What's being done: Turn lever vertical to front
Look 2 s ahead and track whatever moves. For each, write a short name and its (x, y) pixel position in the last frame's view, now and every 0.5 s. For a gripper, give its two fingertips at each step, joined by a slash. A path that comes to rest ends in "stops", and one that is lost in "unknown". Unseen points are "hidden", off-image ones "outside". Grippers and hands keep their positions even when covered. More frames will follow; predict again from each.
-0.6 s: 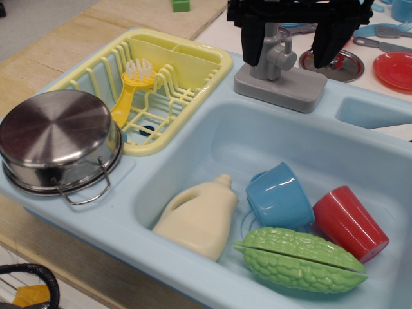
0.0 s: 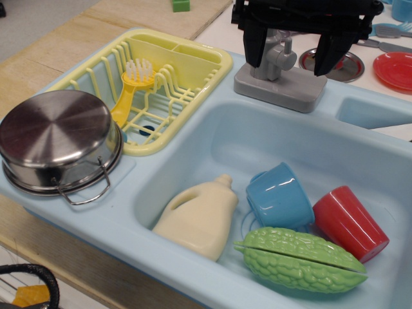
black robot gripper: (254, 67)/(319, 75) (271, 50)/(332, 62) (279, 52)/(322, 61) (280, 56)/(300, 59) (261, 75)/(273, 77)

